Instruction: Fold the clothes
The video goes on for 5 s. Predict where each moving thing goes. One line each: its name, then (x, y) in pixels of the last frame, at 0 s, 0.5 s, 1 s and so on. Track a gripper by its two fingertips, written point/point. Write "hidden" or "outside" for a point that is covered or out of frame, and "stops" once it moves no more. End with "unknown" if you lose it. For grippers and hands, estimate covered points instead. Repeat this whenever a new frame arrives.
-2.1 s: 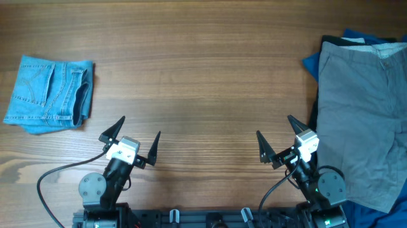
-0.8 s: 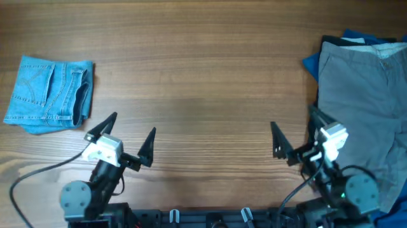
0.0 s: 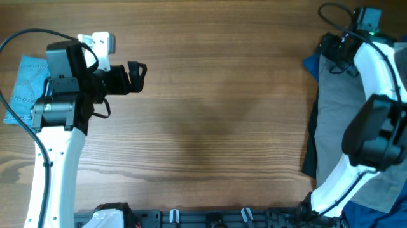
grey shorts: (365, 123) (365, 123) (365, 123) (355, 120) (303, 104) (261, 97) (242, 99) (214, 94) (186, 86) (197, 85) (197, 85)
robot's left gripper: (113, 68)/(145, 68) (113, 67)/(144, 65) (111, 59)/(142, 58) (109, 56)/(141, 56) (94, 49)/(130, 51) (72, 54)/(114, 53) (203, 65)/(208, 67) (135, 65)/(136, 65) (137, 56)/(152, 52) (125, 55)/(152, 47) (117, 106)/(139, 98)
robot's right gripper: (320, 50)/(346, 65) (318, 46)/(334, 55) (326, 33)/(341, 41) (319, 55)/(323, 57) (329, 4)/(329, 4) (163, 65)/(187, 51) (273, 35)/(295, 43) (276, 52)/(299, 57) (249, 85)/(250, 86) (278, 61)/(292, 66) (266, 94)/(266, 94)

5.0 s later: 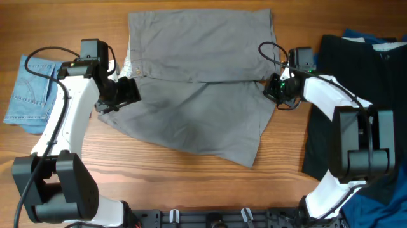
grey shorts: (197, 85) (200, 81) (206, 73) (206, 73) (206, 73) (206, 73) (206, 73) (206, 73) (203, 73) (198, 72) (198, 65)
robot's left gripper: (117, 106)/(139, 98) (110, 104)/(139, 94) (113, 107)/(140, 97) (119, 129)/(137, 122) (118, 134)/(139, 125) (113, 136)/(126, 127) (124, 124)/(128, 121) (125, 138)/(137, 124) (131, 127)/(132, 126) (111, 127)/(111, 127) (114, 81)/(114, 81)
robot's right gripper: (266, 94)/(266, 94) (269, 86)/(284, 89) (273, 65)/(296, 71) (273, 104)/(290, 114) (269, 129)/(281, 140) (271, 134)/(271, 134) (271, 132)/(271, 132) (272, 131)/(272, 131) (272, 129)/(272, 129) (292, 100)/(292, 100) (281, 13)/(281, 13)

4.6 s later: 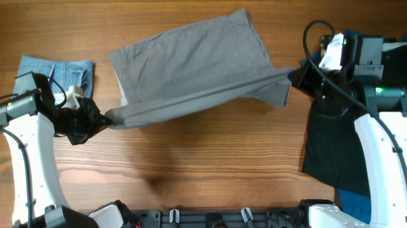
grey shorts: (197, 71) (198, 63) (198, 62) (197, 69) (199, 82) (200, 82) (199, 81) (198, 81) (198, 80) (198, 80) (189, 83)
robot's left gripper: (110, 122)/(110, 122) (120, 80)/(122, 78) (123, 100)/(139, 91) (132, 109)/(133, 109) (129, 71)/(129, 71) (128, 82)/(143, 77) (183, 77)/(184, 77) (198, 60)/(199, 60) (136, 72)/(145, 69) (111, 96)/(133, 87) (140, 90)/(142, 89)
robot's right gripper: (292, 72)/(292, 73) (274, 10)/(276, 11) (265, 57)/(285, 67) (284, 83)/(286, 84) (266, 53)/(269, 54) (246, 23)/(246, 23) (260, 82)/(260, 82) (268, 98)/(268, 99) (268, 100)/(271, 101) (264, 99)/(269, 100) (252, 91)/(259, 91)

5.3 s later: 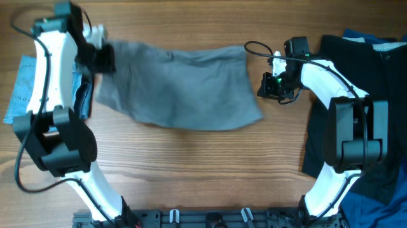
grey shorts: (179, 85) (189, 79) (190, 79) (191, 77) (193, 75) (187, 70) (99, 41) (64, 72) (54, 86) stops
robot's left gripper: (116, 73)/(116, 73) (199, 70)/(211, 72) (164, 81)/(166, 80) (138, 75)/(150, 72) (155, 101)/(175, 87) (191, 85)/(194, 83) (91, 10)/(92, 9) (51, 66)/(52, 64) (14, 94)/(15, 92) (55, 95)/(58, 85) (90, 85)/(98, 78)
robot's right gripper: (259, 94)/(263, 95) (257, 94)/(265, 95) (214, 58)/(216, 58) (227, 58)/(235, 58) (228, 68)/(231, 68) (228, 69)/(231, 69) (230, 70)/(233, 70) (233, 83)/(236, 83) (234, 87)/(237, 86) (263, 56)/(267, 55) (282, 76)/(284, 76)

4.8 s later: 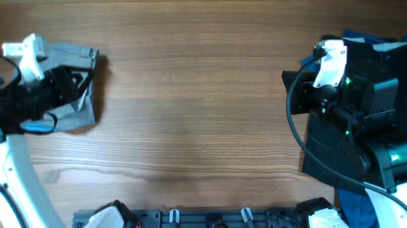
robot's left gripper: (83, 75)/(93, 71) (91, 91)/(103, 75) (112, 85)/(130, 89) (100, 66)/(130, 82) (85, 72)/(119, 85) (84, 72)/(119, 85) (84, 72)/(119, 85) (86, 72)/(121, 86) (105, 87)/(146, 107) (121, 117)/(154, 128) (121, 117)/(154, 128)
robot's right gripper: (283, 74)/(286, 74) (278, 75)/(281, 75) (278, 76)/(281, 76) (274, 74)/(294, 73) (275, 85)/(311, 83) (301, 112)/(340, 109) (285, 118)/(319, 115) stops

